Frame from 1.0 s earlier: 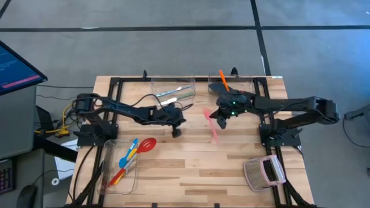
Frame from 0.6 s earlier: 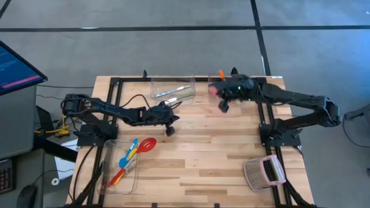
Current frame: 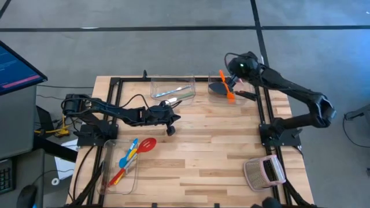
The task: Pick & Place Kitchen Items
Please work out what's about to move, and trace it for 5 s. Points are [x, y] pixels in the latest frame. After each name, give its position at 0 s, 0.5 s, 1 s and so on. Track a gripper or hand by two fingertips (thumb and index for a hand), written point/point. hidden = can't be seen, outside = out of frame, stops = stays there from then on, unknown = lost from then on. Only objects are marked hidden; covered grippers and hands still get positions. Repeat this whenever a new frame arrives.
pink spatula: [238, 80] [234, 83] [230, 87] stops
robot's left gripper: [181, 117]/[181, 117] [181, 117]/[181, 117] [181, 117]/[181, 117] [171, 107]/[171, 107] [152, 108]/[152, 108] [141, 105]/[141, 105] [131, 101]/[131, 101] [140, 109]/[140, 109] [146, 117]/[146, 117] [148, 119]/[148, 119] [149, 119]/[149, 119]
robot's right gripper: [232, 66]/[232, 66] [227, 77]/[227, 77] [224, 73]/[226, 69] [228, 87]/[228, 87] [238, 99]/[238, 99] [249, 104]/[249, 104] [255, 101]/[255, 101] [239, 108]/[239, 108] [232, 117]/[232, 117] stops

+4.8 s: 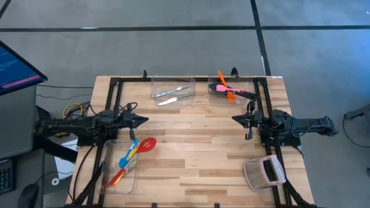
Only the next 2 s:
human hand: outside [44, 203]/[32, 191] [40, 197]/[35, 189] [38, 195]/[34, 188] [38, 196]/[34, 188]

